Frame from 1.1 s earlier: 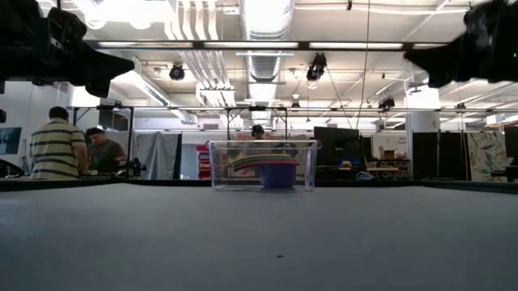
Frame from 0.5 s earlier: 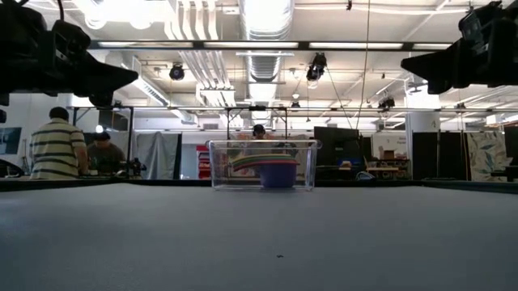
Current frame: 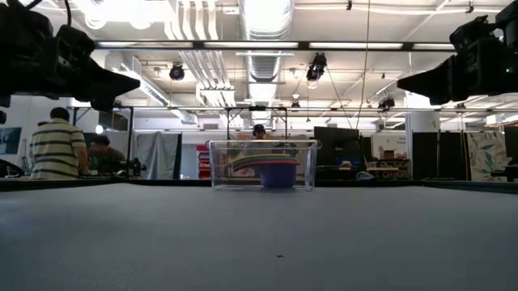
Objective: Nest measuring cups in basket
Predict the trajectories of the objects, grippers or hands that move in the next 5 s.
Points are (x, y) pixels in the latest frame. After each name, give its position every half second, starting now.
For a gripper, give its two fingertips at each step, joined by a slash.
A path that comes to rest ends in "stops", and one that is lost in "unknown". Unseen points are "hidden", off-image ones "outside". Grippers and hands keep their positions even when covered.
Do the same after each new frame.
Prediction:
robot's left gripper: (139, 86)/(139, 86) (141, 102)/(141, 102) (139, 90)/(139, 90) (137, 81)/(137, 81) stops

